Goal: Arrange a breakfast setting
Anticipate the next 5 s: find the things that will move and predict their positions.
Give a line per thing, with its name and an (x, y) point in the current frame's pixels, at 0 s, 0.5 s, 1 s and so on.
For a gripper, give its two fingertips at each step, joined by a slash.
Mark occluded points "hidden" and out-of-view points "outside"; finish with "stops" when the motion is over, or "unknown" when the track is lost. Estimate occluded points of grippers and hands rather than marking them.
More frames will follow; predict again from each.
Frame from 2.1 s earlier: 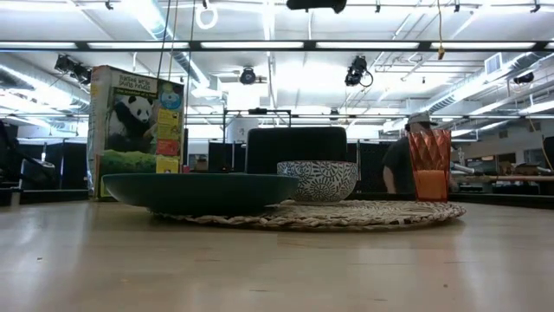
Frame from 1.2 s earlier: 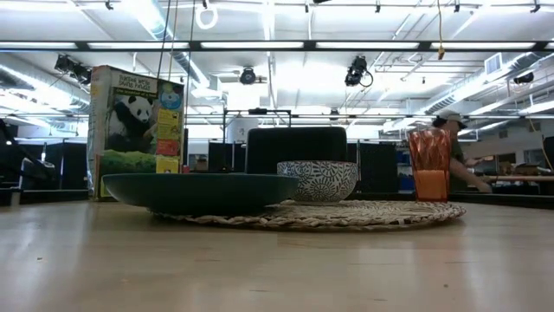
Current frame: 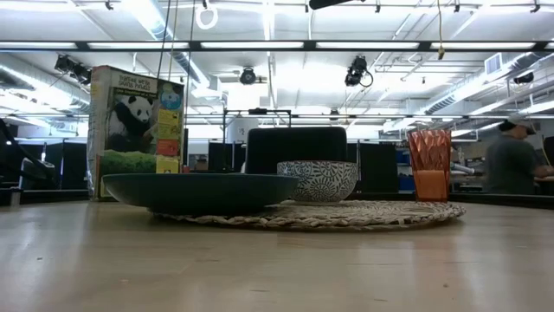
iridescent metal spoon: hidden hidden hidden hidden hidden (277, 10) (278, 10) (280, 11) (290, 14) (356, 51) (398, 138)
robot's left gripper: outside outside outside outside outside outside (235, 0)/outside outside outside outside outside
robot's right gripper: outside/(310, 9) outside/(311, 10) (305, 0)/(307, 11) outside outside outside (260, 11)/(265, 13) (263, 17)/(264, 17) (265, 16)/(265, 16) (361, 48)/(361, 49) (407, 145)/(408, 145)

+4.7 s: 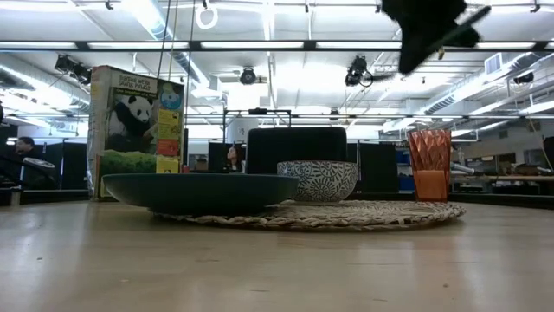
iridescent metal spoon: (396, 74) (398, 169) (398, 205) stops
panda cereal box: (136, 135) (136, 135) (136, 135) (136, 135) (136, 135) (136, 135) (136, 135) (136, 135) (136, 135) (136, 121) (137, 104)
robot's left gripper: outside outside outside outside outside outside (159, 21)/(171, 16) (145, 38)/(163, 34) (157, 79)/(173, 77) (166, 100)/(169, 100) (158, 59)/(158, 59)
robot's right gripper: (401, 78)/(402, 78) (395, 175)/(396, 175) (399, 209)/(402, 210) (395, 201)/(408, 201) (385, 111)/(394, 115) (347, 20)/(353, 32) outside/(348, 20) outside/(350, 13) outside/(350, 13) outside outside/(315, 22)

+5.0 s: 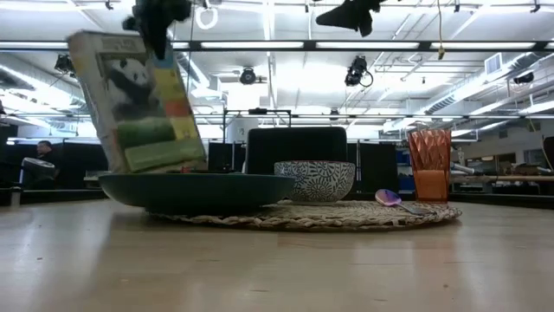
panda cereal box: (137, 104) (158, 51) (176, 17) (189, 13) (201, 9) (206, 7) (258, 4) (346, 9) (365, 17) (377, 35) (389, 53)
robot's left gripper: (158, 59)/(158, 59) outside outside outside outside outside outside outside outside outside outside
robot's right gripper: outside/(315, 22) (291, 30)/(298, 66) (240, 23)/(243, 62) (231, 5)/(227, 46) outside outside outside outside outside/(381, 16) (407, 14)/(394, 37) (418, 35)/(407, 56)

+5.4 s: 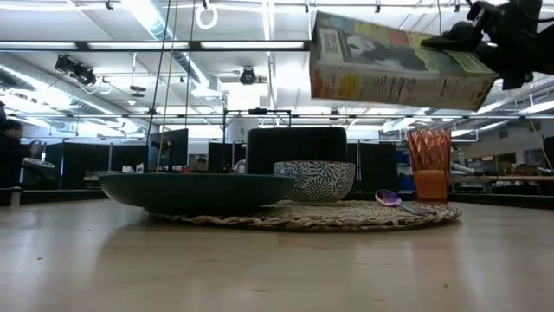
panda cereal box: (398, 65) (391, 89) (390, 90) (388, 90) (391, 90) (394, 86) (394, 87) (393, 86) (395, 89) (394, 94) (390, 93)
robot's right gripper: (418, 44)/(408, 64) (407, 58)/(401, 75) (406, 59)/(400, 75) (403, 48)/(397, 64) (409, 47)/(402, 63) (409, 42)/(402, 58) (408, 45)/(402, 61) (408, 43)/(402, 59) (409, 50)/(404, 66) (407, 56)/(402, 71) (402, 55)/(397, 71)

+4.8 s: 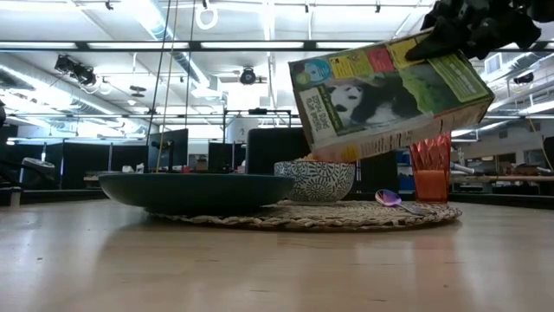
panda cereal box: (388, 97) (394, 87) (409, 73) (400, 33) (427, 7) hidden hidden hidden hidden hidden hidden
robot's right gripper: (403, 57)/(398, 72) (410, 44)/(404, 61) (424, 34)/(419, 52) outside/(418, 19) outside outside outside outside outside outside outside

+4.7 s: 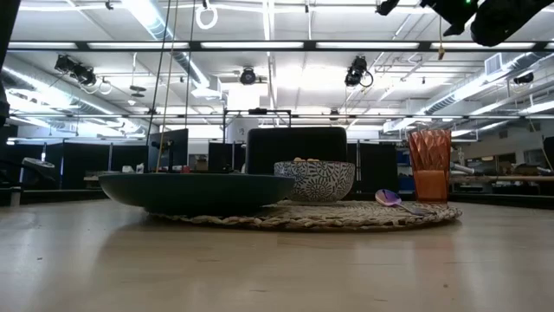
panda cereal box: hidden hidden (188, 54) (151, 100) (124, 124) (126, 136) stops
robot's left gripper: outside outside (200, 8)/(201, 7) (157, 79)/(159, 79) (115, 113)/(120, 114) (108, 144)/(130, 141) (95, 123)/(121, 119) (63, 87)/(91, 80) (123, 41)/(133, 10) outside outside
robot's right gripper: outside outside outside outside outside outside outside (338, 53)/(356, 72) (382, 107)/(399, 109) (403, 133)/(419, 128) (410, 147)/(422, 147)

